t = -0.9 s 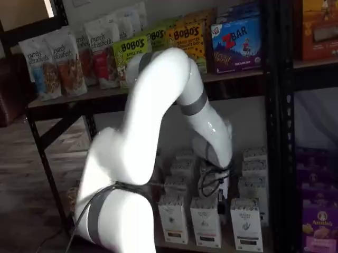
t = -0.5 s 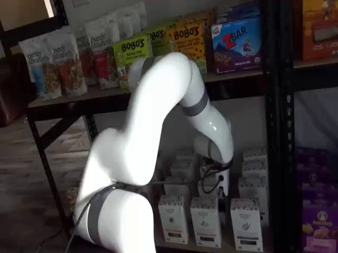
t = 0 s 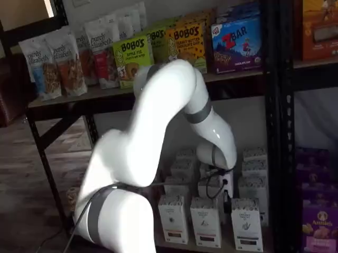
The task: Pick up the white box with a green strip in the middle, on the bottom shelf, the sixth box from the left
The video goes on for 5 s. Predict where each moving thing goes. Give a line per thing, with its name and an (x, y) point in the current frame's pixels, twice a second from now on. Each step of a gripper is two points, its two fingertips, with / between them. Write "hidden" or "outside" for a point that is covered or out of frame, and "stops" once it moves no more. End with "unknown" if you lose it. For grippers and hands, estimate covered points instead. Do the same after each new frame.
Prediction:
white box with green strip: (247, 225) (247, 225) (247, 225) (247, 225) (247, 225) (247, 225) (246, 225) (244, 226) (239, 229) (228, 233) (213, 230)
gripper: (228, 211)/(229, 192) (234, 211)/(234, 193) (237, 215)/(238, 198) (239, 217)/(240, 200) (240, 218)/(240, 201) (240, 217)/(240, 203) (240, 216)/(240, 204) (239, 214)/(239, 204) (232, 218)/(232, 208) (219, 223)/(220, 212) (204, 218)/(206, 208)

